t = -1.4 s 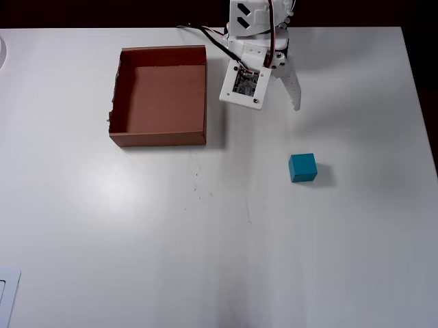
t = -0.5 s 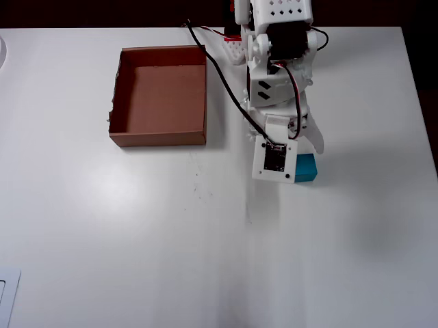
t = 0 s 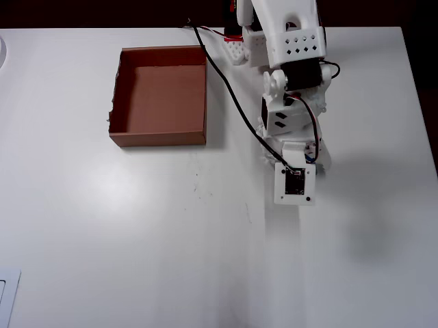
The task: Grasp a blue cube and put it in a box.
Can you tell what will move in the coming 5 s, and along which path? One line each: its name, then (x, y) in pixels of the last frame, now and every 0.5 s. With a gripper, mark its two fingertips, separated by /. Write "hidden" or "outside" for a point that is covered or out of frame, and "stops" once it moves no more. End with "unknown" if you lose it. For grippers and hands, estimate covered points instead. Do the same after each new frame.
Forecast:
blue cube: hidden hidden hidden hidden hidden hidden (248, 128) (232, 124) (205, 117) (179, 110) (175, 108)
gripper: (283, 173)/(306, 182) (290, 174)/(310, 181) (295, 173)/(307, 177) (295, 173)/(298, 174) (294, 168)/(296, 169) (289, 158)/(291, 159) (254, 136)/(256, 137) (213, 116)/(214, 118) (176, 93)/(177, 95) (166, 92)/(166, 94) (164, 103)/(164, 106)

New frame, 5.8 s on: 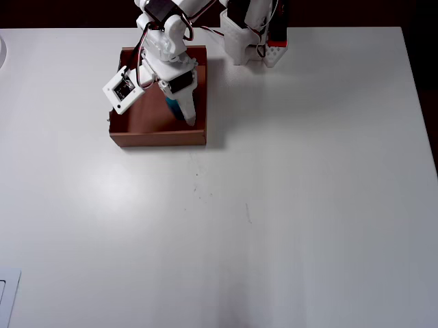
gripper: (174, 101)/(174, 118) (174, 102)/(175, 122) (171, 99)/(176, 116) (202, 88)/(210, 95) (234, 92)/(240, 95) (248, 100)/(253, 102) (251, 103)/(255, 105) (254, 103)/(257, 105) (253, 104)/(262, 107) stops

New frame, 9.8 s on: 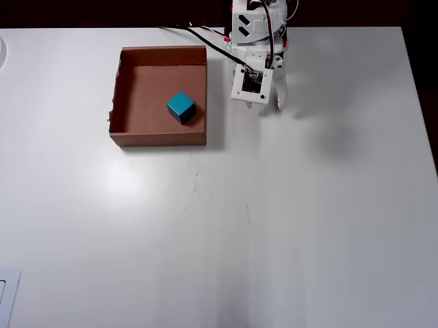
gripper: (253, 104)/(262, 107) (253, 104)/(262, 107) (253, 104)/(262, 107) (253, 104)/(262, 107) (253, 104)/(262, 107) (253, 104)/(262, 107) (253, 103)/(262, 107) (234, 121)/(242, 125) (211, 117)/(217, 121) (192, 104)/(196, 109) (192, 95)/(194, 101)

